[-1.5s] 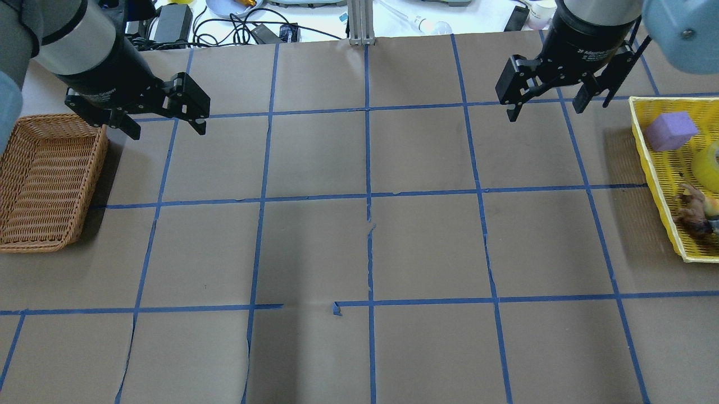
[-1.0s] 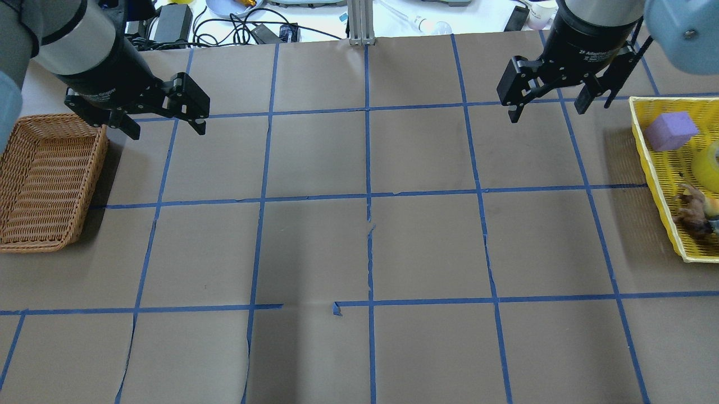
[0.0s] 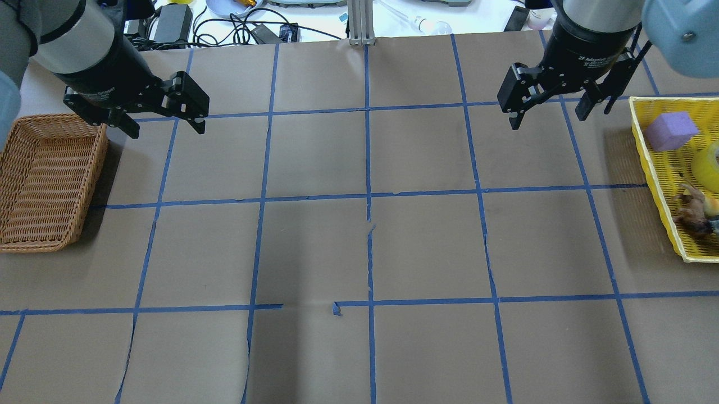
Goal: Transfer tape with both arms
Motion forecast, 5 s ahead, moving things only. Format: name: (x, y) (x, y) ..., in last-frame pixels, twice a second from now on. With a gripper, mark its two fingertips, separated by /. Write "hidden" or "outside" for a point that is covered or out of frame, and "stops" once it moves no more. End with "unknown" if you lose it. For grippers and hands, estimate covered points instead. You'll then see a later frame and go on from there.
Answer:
robot's right gripper: (516, 125)/(577, 116) (521, 126)/(583, 116) (527, 127)/(590, 117) (511, 127)/(573, 119) (505, 125)/(566, 118) (576, 104)/(632, 85) (706, 106)/outside outside outside (709, 172)/outside (716, 170)/outside

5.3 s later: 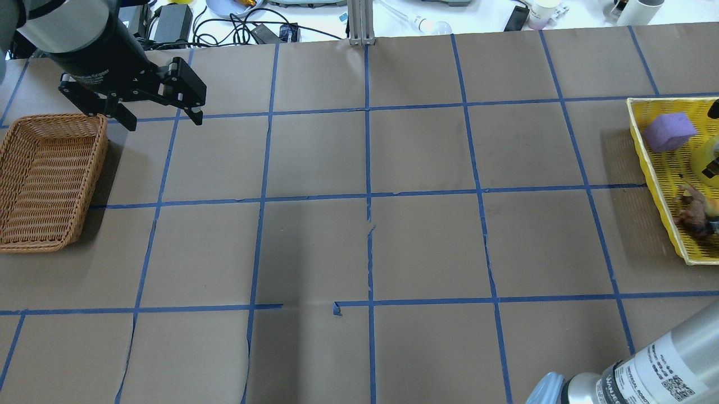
yellow tape roll: (715, 164) (712, 166) hidden hidden (600, 122) (456, 139) (390, 158) (372, 165) stops
robot's left gripper: (137, 126)/(198, 120) (137, 126)/(197, 119) (135, 125)/(196, 119) (135, 126)/(196, 119) (135, 127)/(196, 120) (136, 127)/(196, 121) (135, 127)/(196, 120) (134, 127)/(195, 120) (134, 127)/(195, 121) (136, 129)/(197, 122) (180, 123)/(234, 115)
robot's right gripper: (714, 172)/outside (710, 176)/(716, 171) outside outside (578, 120)/(588, 117) (421, 137)/(431, 136) (357, 156)/(366, 157) (348, 162)/(357, 162) (335, 154)/(366, 158) (405, 112)/(453, 112) (485, 100)/(545, 96)

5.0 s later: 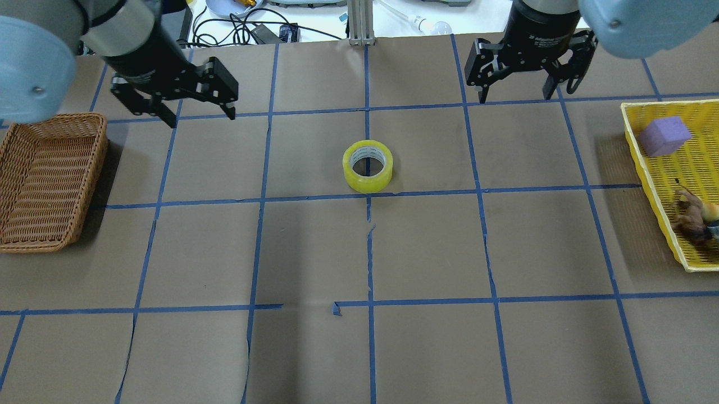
yellow tape roll: (367, 166) (367, 166) (367, 166) (367, 166) (369, 164) (322, 138) (226, 136) (115, 143) (30, 154) (35, 174) (49, 183)
robot's left gripper: (179, 123)/(233, 115) (282, 129)/(327, 124) (314, 150)/(353, 146) (329, 166)/(364, 161) (345, 168)/(356, 166) (306, 141)/(315, 140) (177, 117)/(187, 117) (48, 128)/(57, 129) outside (9, 167)/(16, 169) (18, 167)/(36, 170)
robot's right gripper: (485, 100)/(545, 96) (500, 125)/(560, 120) (501, 126)/(562, 121) (501, 125)/(563, 120) (498, 127)/(558, 123) stops

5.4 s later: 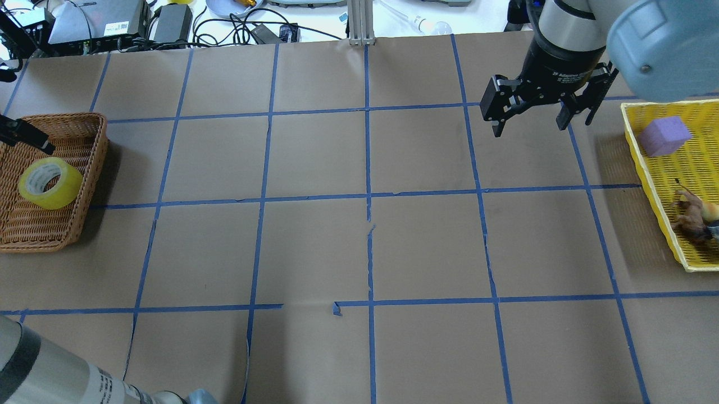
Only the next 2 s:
robot's left gripper: (18, 145)/(50, 152) (87, 122)/(130, 122) (145, 118)/(200, 110) (150, 137)/(210, 127) (139, 138)/(201, 132)

